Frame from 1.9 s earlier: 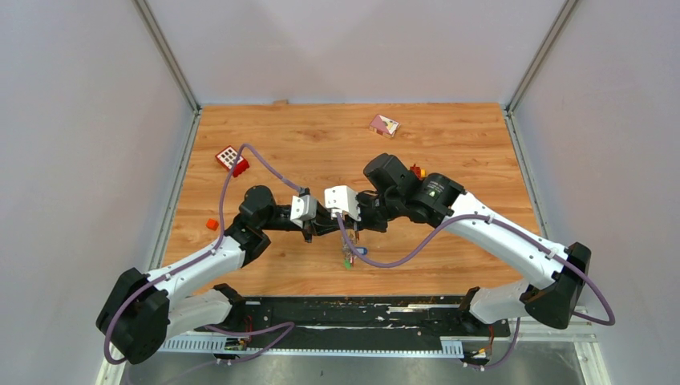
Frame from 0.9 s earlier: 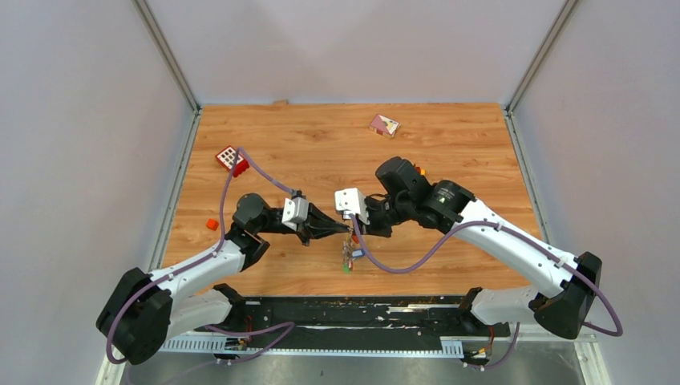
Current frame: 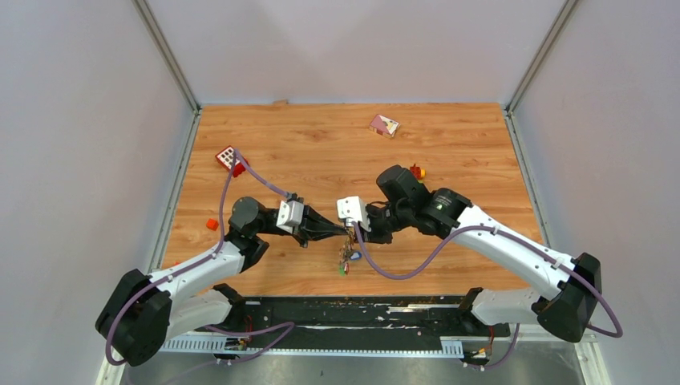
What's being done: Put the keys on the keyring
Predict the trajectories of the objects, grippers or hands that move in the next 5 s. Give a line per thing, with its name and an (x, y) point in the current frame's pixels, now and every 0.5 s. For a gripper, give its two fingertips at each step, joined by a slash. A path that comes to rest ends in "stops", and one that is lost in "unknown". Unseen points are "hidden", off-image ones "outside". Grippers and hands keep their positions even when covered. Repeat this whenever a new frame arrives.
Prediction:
robot's left gripper: (348, 231)/(348, 231) (348, 230)/(348, 230) (348, 229)/(348, 229) (348, 228)/(348, 228) (348, 215)/(348, 231) (348, 216)/(348, 230) (350, 220)/(350, 226) (350, 222)/(350, 226) stops
robot's right gripper: (355, 241)/(354, 238) (359, 238)/(358, 224) (351, 236)/(350, 225) (349, 231)/(349, 231) (354, 220)/(354, 219) (357, 225)/(357, 224) stops

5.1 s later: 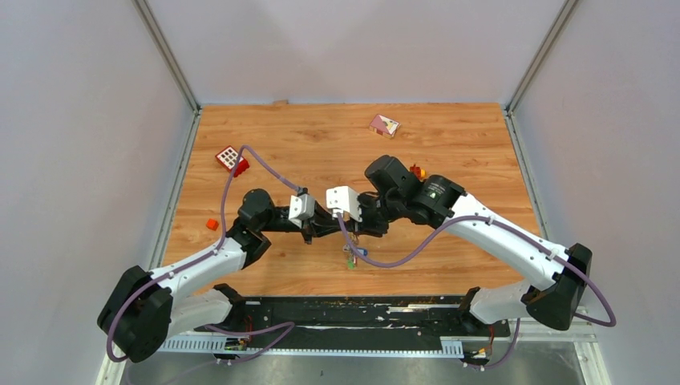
robot's right gripper: (355, 232)/(354, 222) (356, 235)/(355, 228) (354, 237)/(354, 235) (353, 239)/(352, 237) (354, 237)/(353, 229) (357, 239)/(355, 229) (352, 237)/(351, 232) (352, 238)/(351, 233) (350, 234)/(350, 233) (353, 225)/(353, 224) (354, 223)/(354, 222)

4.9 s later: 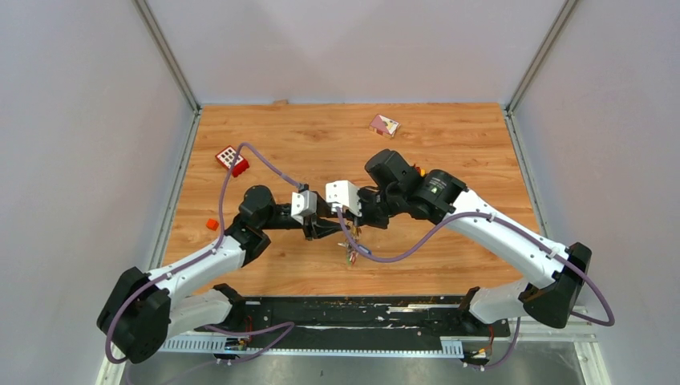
robot's left gripper: (350, 217)/(350, 226) (352, 221)/(352, 221) (351, 225)/(351, 225) stops
robot's right gripper: (354, 223)/(354, 222) (354, 222)/(354, 221) (356, 227)/(356, 218) (358, 235)/(357, 227) (356, 233)/(356, 232) (355, 235)/(355, 235) (354, 236)/(354, 235) (353, 237)/(353, 236) (356, 240)/(354, 230) (354, 237)/(353, 227) (350, 232)/(350, 231)

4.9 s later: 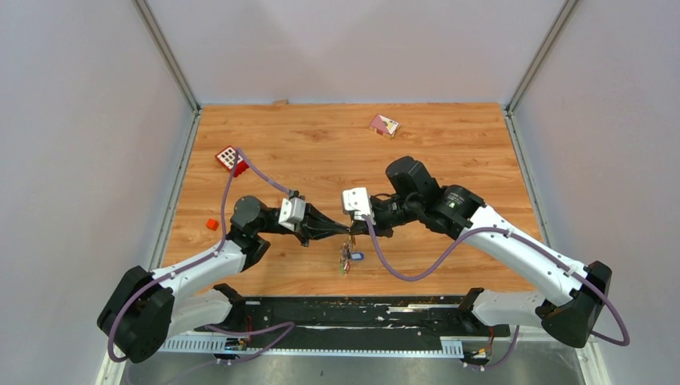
robot's left gripper: (349, 230)/(349, 230) (350, 220)/(350, 225) (349, 215)/(350, 226) (351, 221)/(351, 223) (351, 223)/(351, 223) (350, 227)/(350, 227) (350, 229)/(350, 229) (348, 234)/(348, 234) (347, 239)/(347, 239) (347, 238)/(347, 238) (348, 232)/(348, 232)
robot's right gripper: (350, 233)/(350, 231) (353, 224)/(353, 223) (357, 224)/(356, 223) (354, 223)/(354, 223) (353, 224)/(353, 221) (359, 238)/(357, 220) (353, 235)/(353, 233) (352, 238)/(352, 238) (348, 245)/(347, 244) (353, 241)/(350, 230) (352, 240)/(350, 230)

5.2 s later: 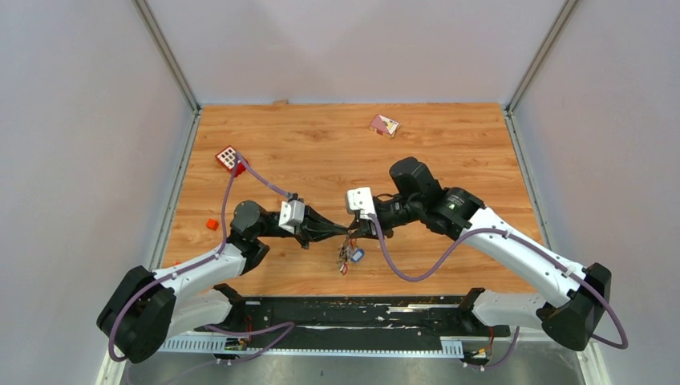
robot's left gripper: (349, 231)/(349, 231) (348, 229)/(348, 229) (349, 228)/(349, 228) (349, 219)/(350, 227) (349, 220)/(350, 225) (350, 222)/(350, 222) (348, 219)/(348, 219) stops
robot's right gripper: (349, 237)/(348, 231) (349, 235)/(349, 230) (351, 230)/(351, 229) (353, 223)/(353, 222) (354, 224)/(354, 223) (353, 225)/(353, 222) (364, 229)/(365, 216) (355, 237)/(354, 221) (350, 234)/(350, 218) (350, 227)/(350, 224) (354, 232)/(354, 218)

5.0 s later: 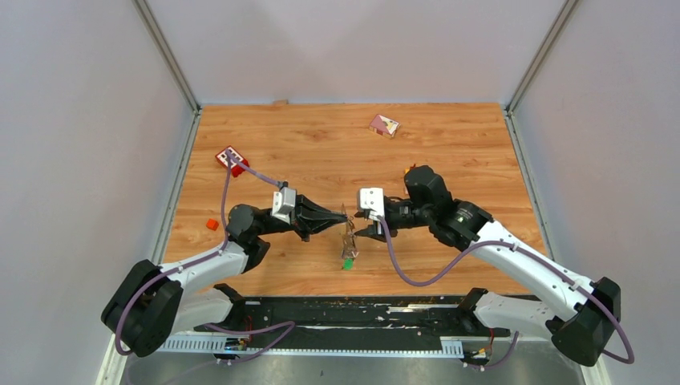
robot's right gripper: (354, 233)/(354, 218) (350, 235)/(350, 218) (348, 231)/(347, 223) (354, 225)/(354, 218) (364, 222)/(364, 216) (374, 222)/(375, 220) (366, 228)/(367, 213) (358, 245)/(357, 225) (353, 239)/(353, 233) (357, 234)/(357, 233) (372, 229)/(372, 228)

